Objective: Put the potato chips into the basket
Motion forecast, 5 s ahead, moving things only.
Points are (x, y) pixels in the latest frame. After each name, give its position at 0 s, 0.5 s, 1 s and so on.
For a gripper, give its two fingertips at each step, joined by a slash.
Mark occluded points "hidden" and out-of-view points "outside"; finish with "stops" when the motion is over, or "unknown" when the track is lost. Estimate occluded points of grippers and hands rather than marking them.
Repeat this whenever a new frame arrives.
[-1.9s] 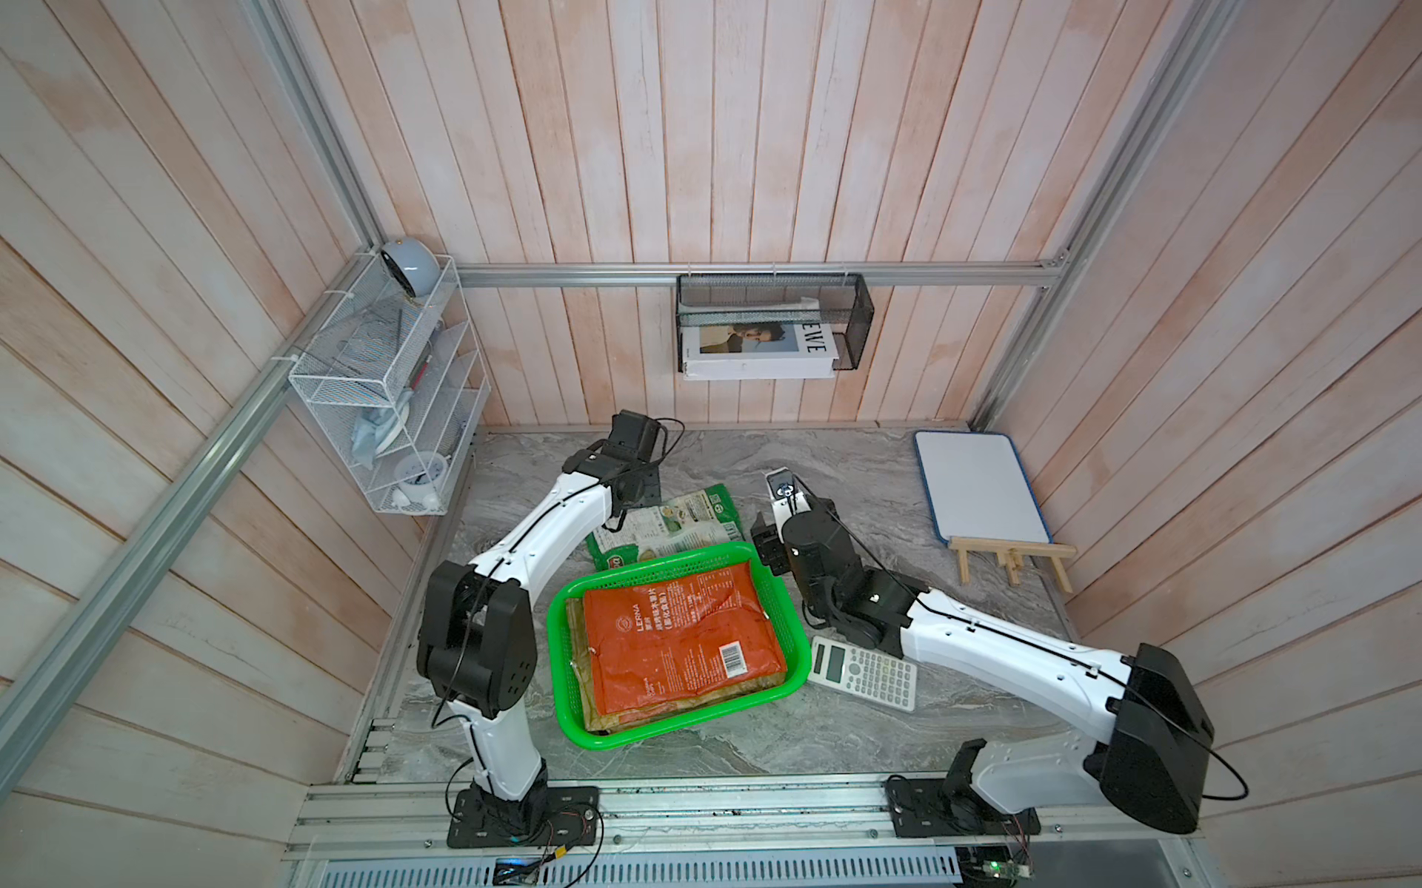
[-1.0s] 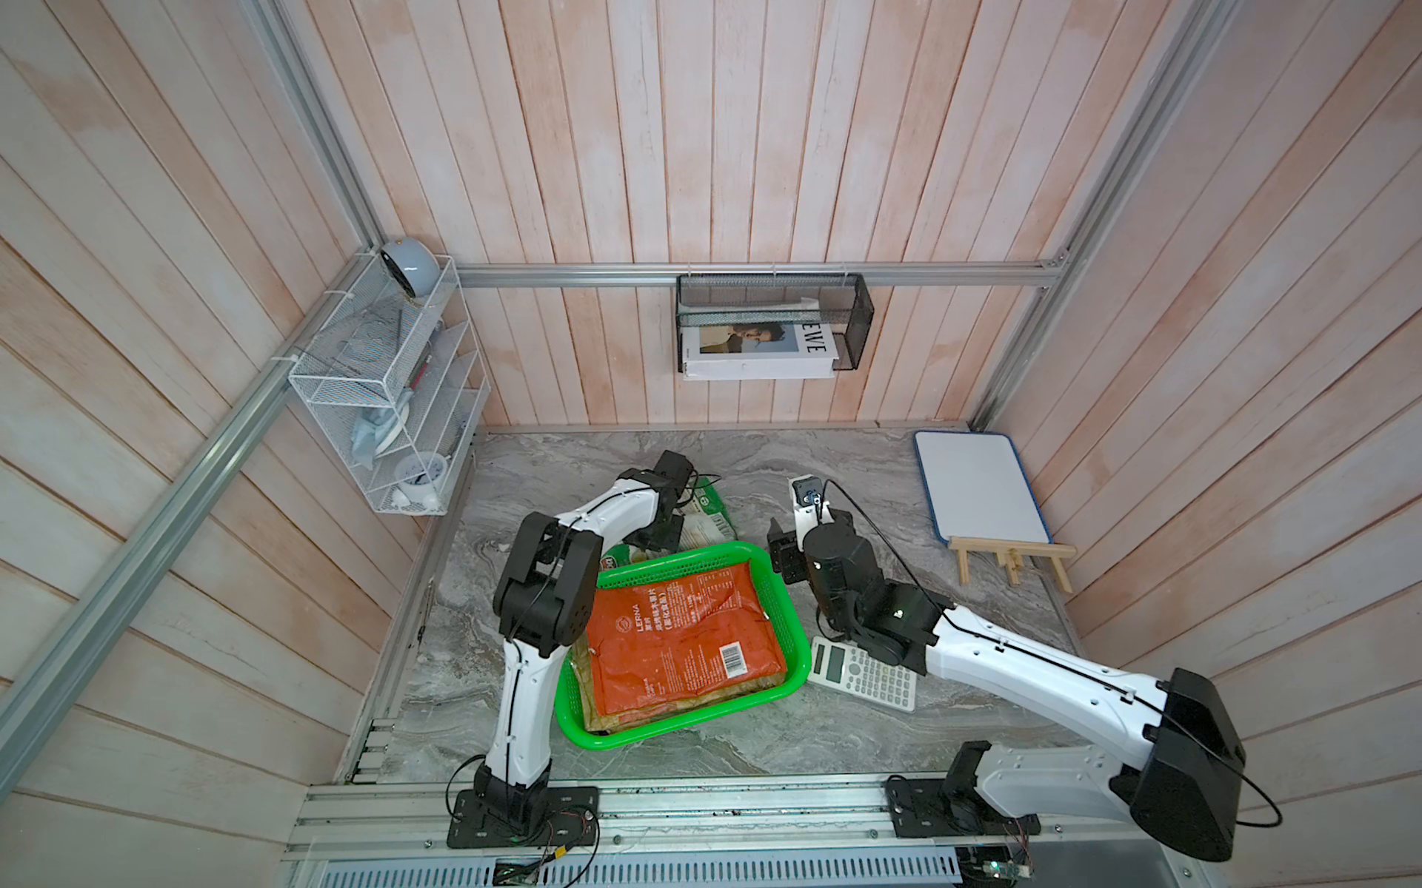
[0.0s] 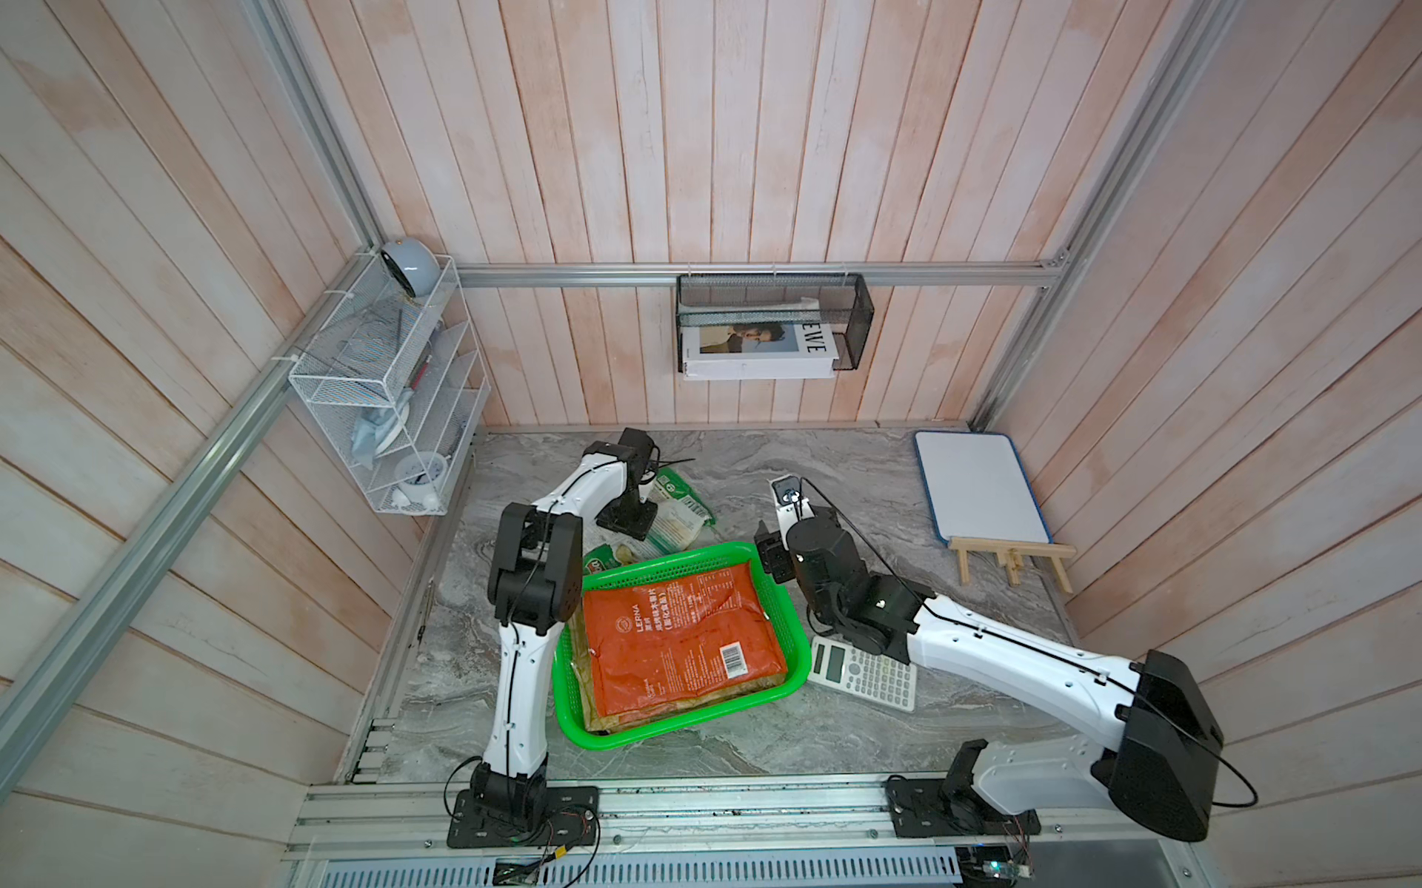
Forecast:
green and white potato chip bag: (644, 524) (637, 523) (629, 522) (625, 523) (628, 526) (625, 525) stops
robot's left gripper: (620, 530)/(642, 538) (623, 536)/(624, 536) (606, 477)/(606, 477) (588, 447)/(609, 453) (606, 515)/(645, 527) (613, 526)/(628, 531) (606, 518)/(607, 519) (591, 444)/(595, 445) (604, 485)/(639, 489) (605, 502)/(628, 506) (621, 508)/(621, 508)
robot's right gripper: (761, 523)/(805, 507) (760, 524)/(803, 508) (760, 523)/(803, 508) (773, 513)/(817, 499) (777, 523)/(821, 510) (779, 527)/(821, 515) (784, 525)/(827, 515) (803, 524)/(846, 515) stops

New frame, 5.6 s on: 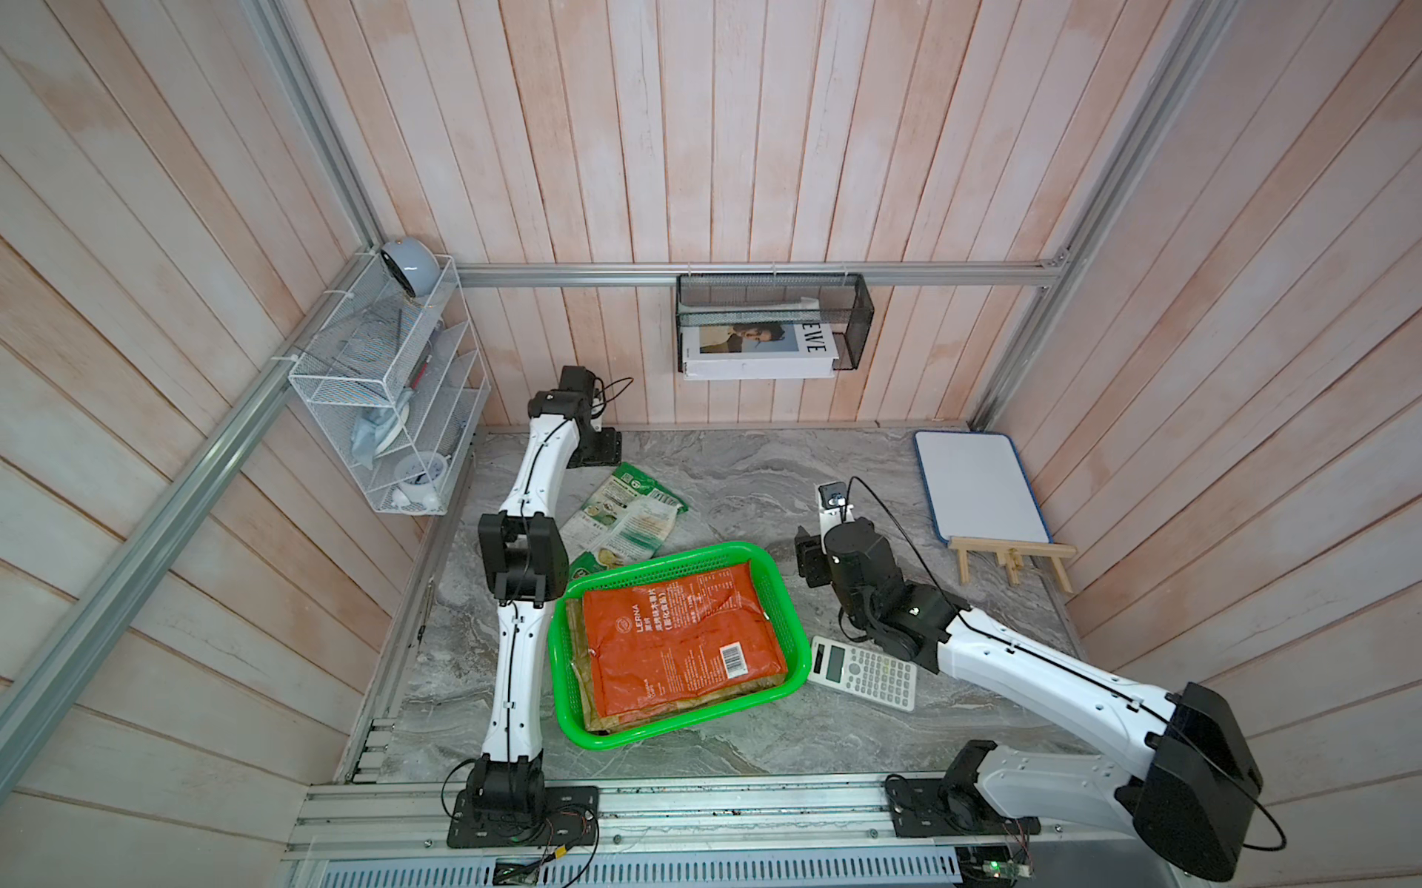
green and white potato chip bag: (620, 522) (620, 520) (624, 499) (634, 481) (638, 483) (645, 594) (664, 624) (706, 624) (709, 624) (712, 623) (720, 620)
robot's left gripper: (587, 462)/(619, 460) (598, 495)/(615, 494) (607, 465)/(608, 465) (607, 423)/(608, 423) (603, 436)/(604, 437) (608, 537)/(609, 538) (647, 571)/(647, 571) (702, 552)/(715, 579) (605, 588)/(642, 599) (613, 640)/(643, 639) (636, 636)/(650, 635)
robot's right gripper: (800, 529)/(841, 520) (801, 532)/(841, 524) (807, 529)/(846, 521) (819, 531)/(856, 522) (813, 541)/(849, 530) (815, 551)/(850, 539) (818, 556)/(853, 545) (828, 556)/(864, 545) (817, 563)/(854, 551) (806, 566)/(842, 554) (803, 568)/(839, 557)

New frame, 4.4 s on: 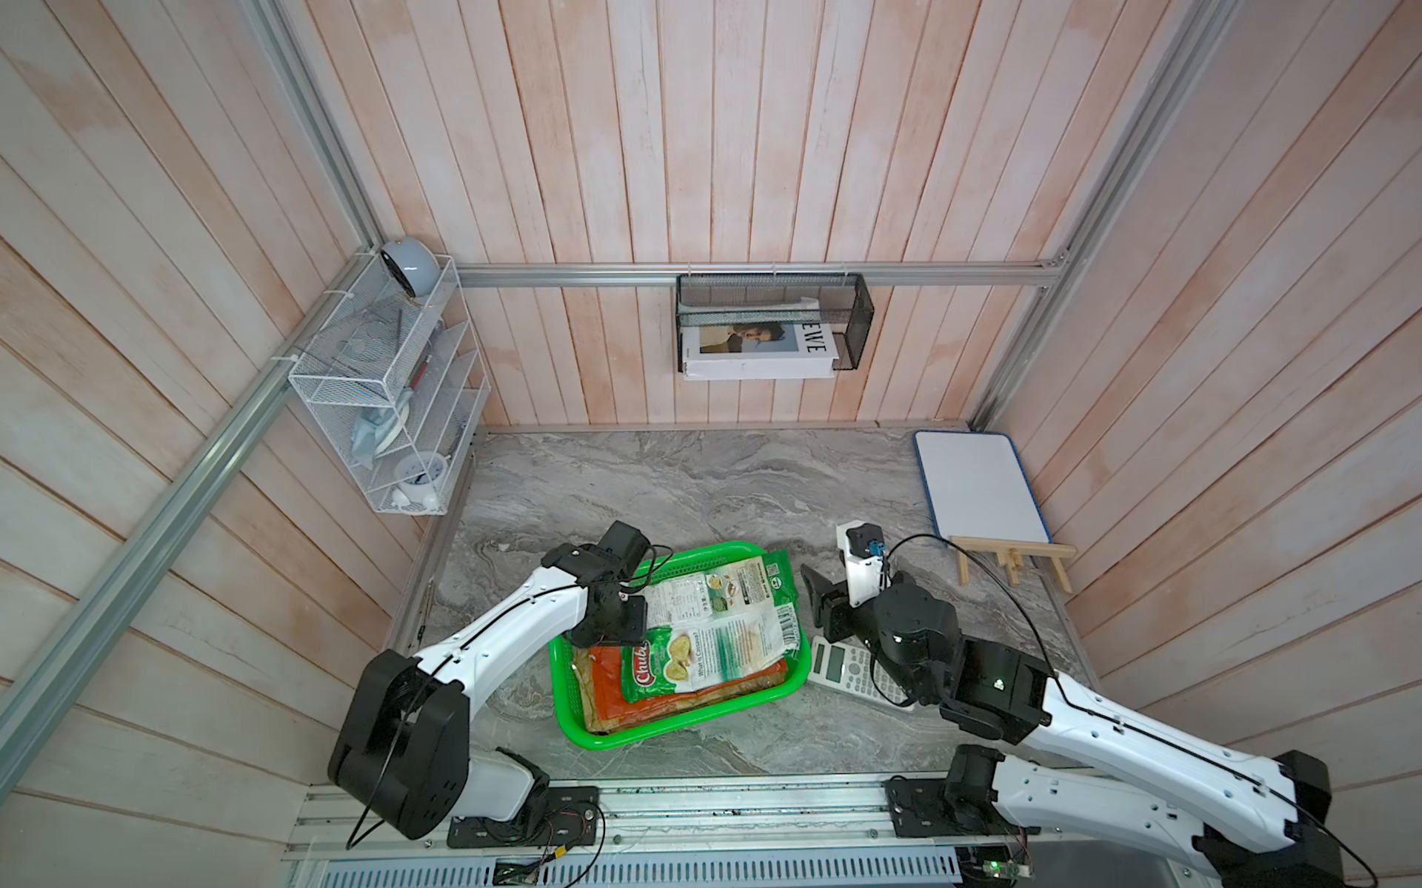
green and white potato chip bag: (709, 624) (719, 621) (721, 619) (719, 620) (719, 622) (720, 620) (705, 626) (678, 638) stops
robot's left gripper: (607, 639)/(640, 639) (633, 637)/(650, 634) (638, 630)/(638, 630) (607, 635)/(607, 635) (598, 646)/(609, 644) (634, 627)/(660, 621) (642, 623)/(645, 622) (602, 632)/(604, 631) (572, 591)/(606, 583) (499, 549)/(541, 532) (474, 572)/(515, 551)
robot's right gripper: (803, 567)/(839, 554) (802, 569)/(838, 557) (805, 567)/(841, 556) (808, 569)/(845, 557) (806, 571)/(842, 560) (806, 571)/(843, 559) (809, 571)/(846, 559) (808, 573)/(846, 561) (815, 561)/(855, 553) (938, 531)/(982, 547) (924, 549)/(968, 559)

